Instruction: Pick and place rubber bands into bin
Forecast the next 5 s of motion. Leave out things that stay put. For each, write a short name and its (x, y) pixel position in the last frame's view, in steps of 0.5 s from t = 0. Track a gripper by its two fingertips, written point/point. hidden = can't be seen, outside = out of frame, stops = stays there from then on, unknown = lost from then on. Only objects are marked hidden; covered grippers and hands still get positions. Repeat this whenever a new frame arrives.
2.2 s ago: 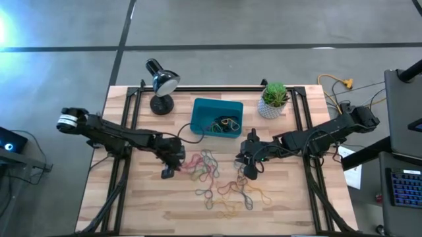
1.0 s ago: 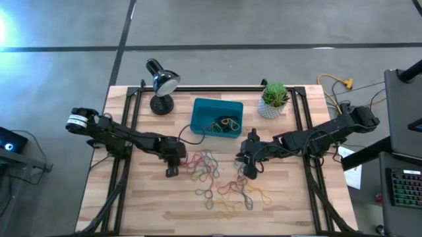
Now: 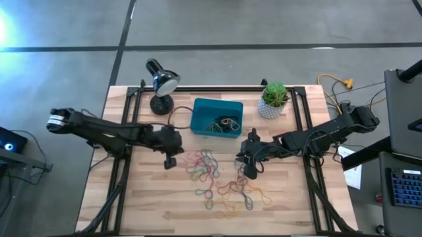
pink rubber band: (189, 160) (190, 145) (201, 130) (208, 121) (207, 119) (207, 123) stops
robot's left gripper: (184, 150)/(184, 150) (189, 136)/(189, 136) (200, 121)/(200, 121) (206, 110)/(206, 110) (203, 108)/(203, 108) (202, 110)/(204, 113) (205, 125)/(206, 129) (201, 142)/(201, 146) (199, 144)/(199, 149) stops
robot's right gripper: (236, 159)/(236, 157) (236, 158)/(236, 156) (236, 158)/(236, 156) (235, 158)/(236, 156) (235, 157)/(235, 155) (234, 155)/(234, 153) (242, 166)/(242, 164) (242, 168)/(242, 166) (237, 170)/(238, 168) (233, 172)/(234, 170) (235, 168)/(236, 166)

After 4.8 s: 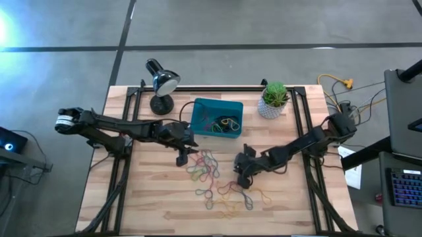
gray rubber band: hidden hidden hidden hidden hidden hidden (243, 164) (239, 162) (234, 161) (224, 136) (219, 125)
robot's right gripper: (234, 170)/(234, 168) (236, 168)/(236, 166) (236, 168)/(236, 166) (236, 168)/(236, 167) (231, 169)/(231, 169) (226, 166)/(226, 166) (247, 159)/(247, 159) (234, 173)/(234, 173) (226, 159)/(226, 159) (225, 118)/(225, 118) (225, 110)/(225, 110)

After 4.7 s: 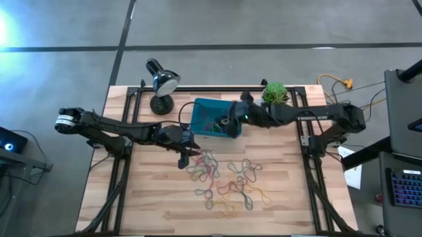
robot's left gripper: (201, 148)/(201, 152) (203, 148)/(203, 152) (202, 148)/(203, 152) (193, 152)/(193, 156) (190, 152)/(190, 156) (194, 153)/(194, 157) (195, 149)/(195, 153) (196, 151)/(196, 155) (196, 156)/(196, 160) (194, 159)/(194, 159) (195, 152)/(195, 152)
robot's right gripper: (225, 112)/(225, 112) (225, 111)/(225, 111) (224, 115)/(226, 111) (228, 145)/(229, 140) (234, 167)/(233, 162) (234, 176)/(235, 172) (234, 178)/(235, 175) stops

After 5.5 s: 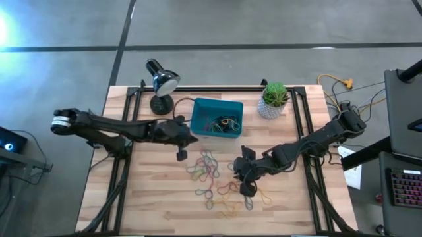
pink rubber band: (197, 146) (205, 127) (207, 119) stops
robot's left gripper: (198, 139)/(198, 139) (204, 119)/(204, 119) (204, 105)/(204, 105) (204, 107)/(206, 110) (202, 125)/(203, 129) (202, 134)/(202, 138) (201, 136)/(201, 140) stops
robot's right gripper: (234, 177)/(234, 175) (234, 176)/(234, 173) (234, 176)/(234, 173) (234, 176)/(235, 173) (241, 175)/(241, 173) (243, 169)/(244, 164) (242, 172)/(243, 164) (242, 172)/(243, 165) (241, 174)/(242, 166) (240, 171)/(241, 169) (238, 166)/(238, 166)

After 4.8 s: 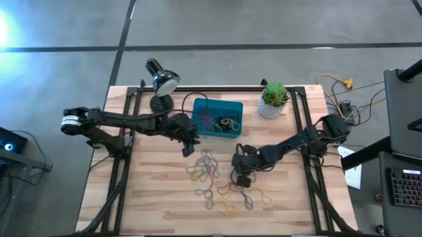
gray rubber band: (240, 167) (239, 165) (238, 153) (232, 128) (227, 121) stops
robot's left gripper: (199, 138)/(200, 142) (199, 138)/(200, 142) (199, 138)/(200, 142) (200, 138)/(201, 142) (200, 138)/(201, 142) (201, 138)/(201, 142) (201, 146)/(201, 150) (193, 155)/(192, 159) (198, 158)/(197, 162) stops
robot's right gripper: (240, 168)/(240, 168) (238, 159)/(238, 159) (236, 147)/(236, 147) (236, 119)/(236, 119) (231, 111)/(231, 111) (228, 117)/(230, 113) (232, 142)/(233, 136) (235, 163)/(236, 158) (236, 165)/(237, 161) stops

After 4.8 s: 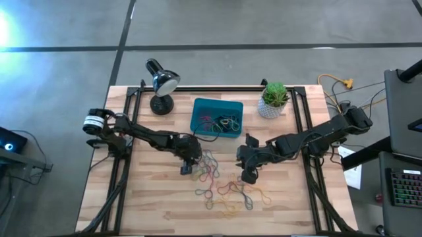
pink rubber band: (206, 170) (206, 170) (206, 170) (206, 170) (206, 170) (206, 169) (205, 147) (204, 117) (208, 119) (209, 122) (211, 122)
robot's left gripper: (199, 159)/(198, 163) (201, 159)/(201, 163) (202, 163)/(201, 166) (204, 165)/(204, 168) (204, 166)/(204, 169) (205, 165)/(205, 165) (206, 135)/(206, 135) (206, 107)/(206, 107) (209, 108)/(209, 108) (208, 113)/(210, 116) (207, 131)/(207, 135)

